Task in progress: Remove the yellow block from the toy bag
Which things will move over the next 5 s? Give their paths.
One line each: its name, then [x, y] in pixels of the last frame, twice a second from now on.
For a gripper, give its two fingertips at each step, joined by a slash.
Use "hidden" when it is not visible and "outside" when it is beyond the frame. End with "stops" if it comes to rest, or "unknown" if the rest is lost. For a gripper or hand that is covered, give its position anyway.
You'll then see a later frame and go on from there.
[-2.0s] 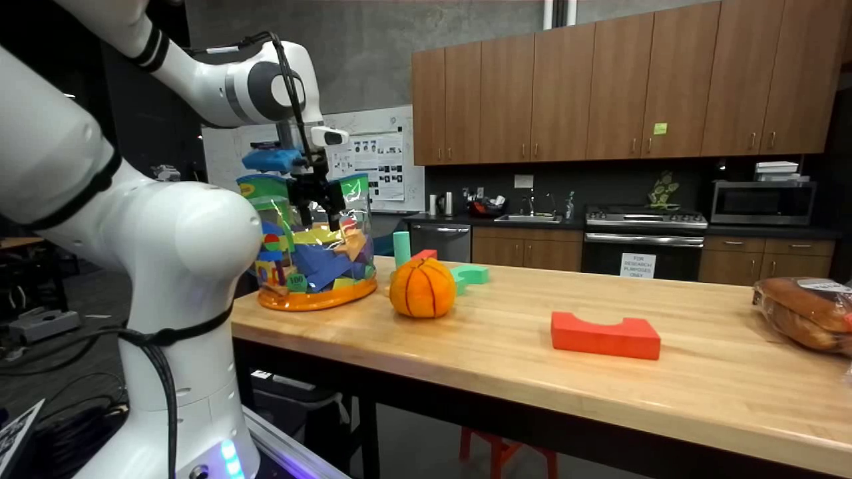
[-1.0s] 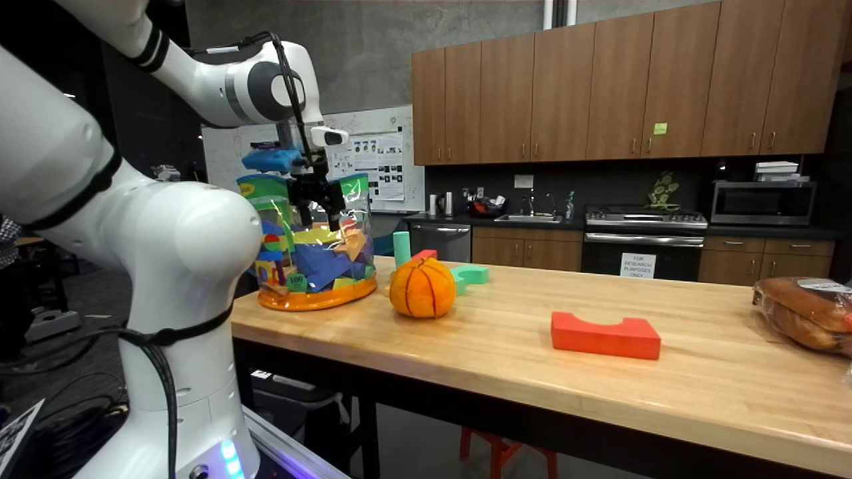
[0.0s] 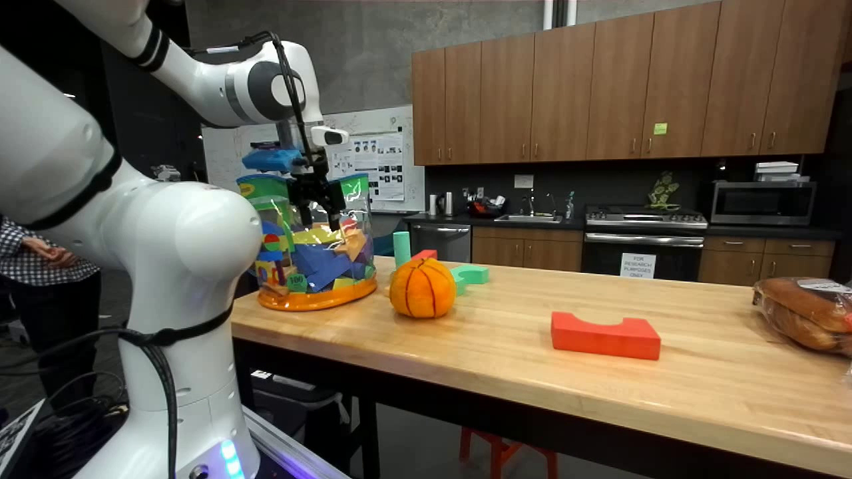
gripper: [335, 232]/[309, 226] [344, 222]/[317, 221] [348, 175]/[318, 181] [349, 130]/[319, 139] [349, 129]/[319, 138] [349, 129]/[319, 138] [354, 113]/[325, 123] [347, 96]/[317, 106] [341, 114]/[310, 122] [348, 123]/[316, 130] [361, 145]/[330, 151]

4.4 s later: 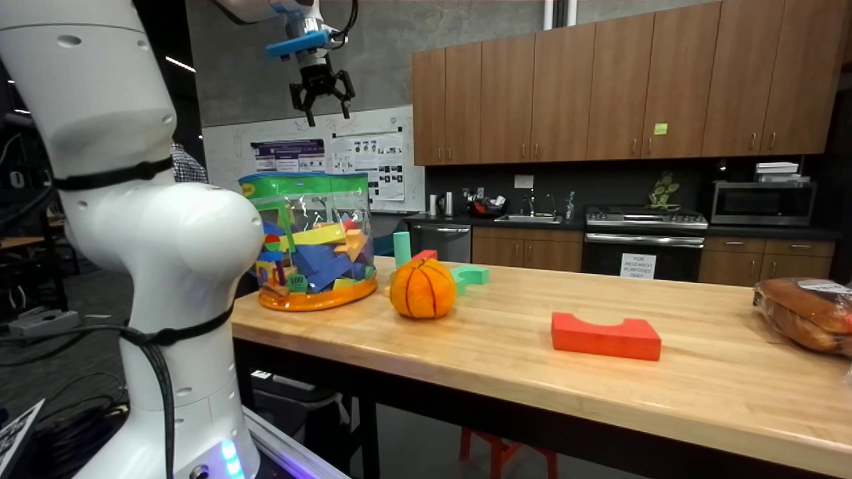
gripper: [346, 120]/[315, 127] [358, 141]/[327, 147] [367, 151]/[336, 156] [367, 152]/[336, 157] [362, 157]/[331, 161] [349, 189]/[317, 189] [346, 204]/[314, 201] [336, 209]/[309, 202] [340, 216]/[319, 214] stops

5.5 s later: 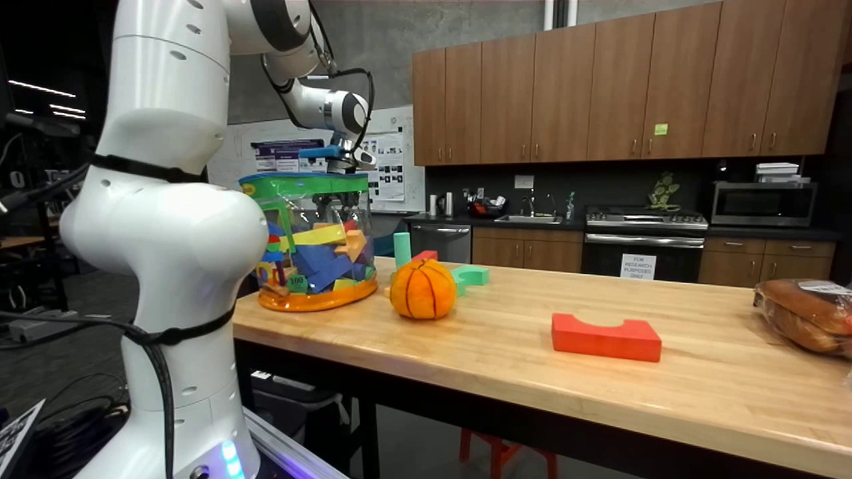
yellow-orange triangular block: hidden hidden hidden hidden hidden hidden hidden [329, 237] [330, 227] [329, 209] [335, 196]
gripper: [342, 221]/[320, 220] [341, 222]/[319, 220] [340, 222]/[317, 219] [341, 221]/[318, 218] [341, 223]/[318, 219] [335, 235]/[311, 230] [335, 238]/[316, 234] [335, 238]/[325, 236] [338, 232]/[328, 231] [339, 209]/[329, 209] [343, 196]/[333, 197]

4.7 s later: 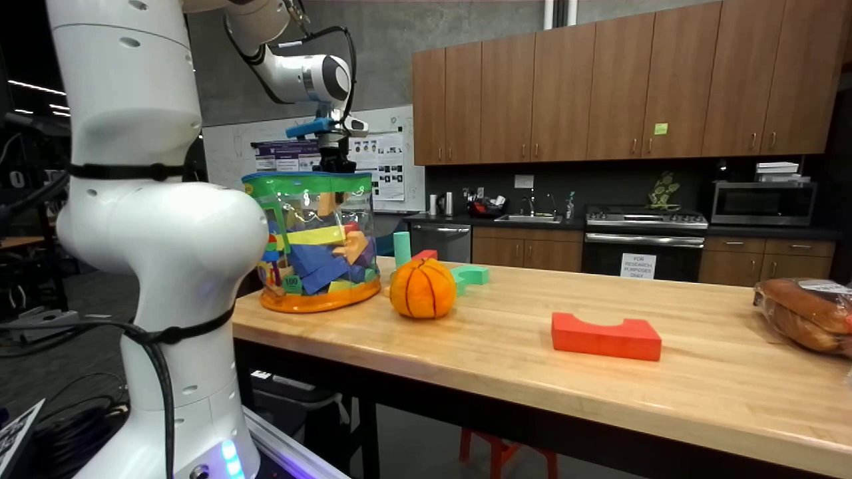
yellow-orange triangular block: [329, 202] [338, 192] [343, 179] [349, 166] [351, 146] [375, 147] [423, 178] [453, 210] [465, 232] [463, 254] [471, 284]
gripper: [339, 203]/[328, 204] [348, 191]/[339, 193] [358, 182]/[350, 184] [360, 171]/[351, 174] [359, 143]/[350, 147] [380, 142]/[371, 146] [435, 178]/[424, 180] [464, 210]/[452, 211] [475, 233]/[463, 234] [469, 250]/[456, 251] [458, 248]/[437, 249]

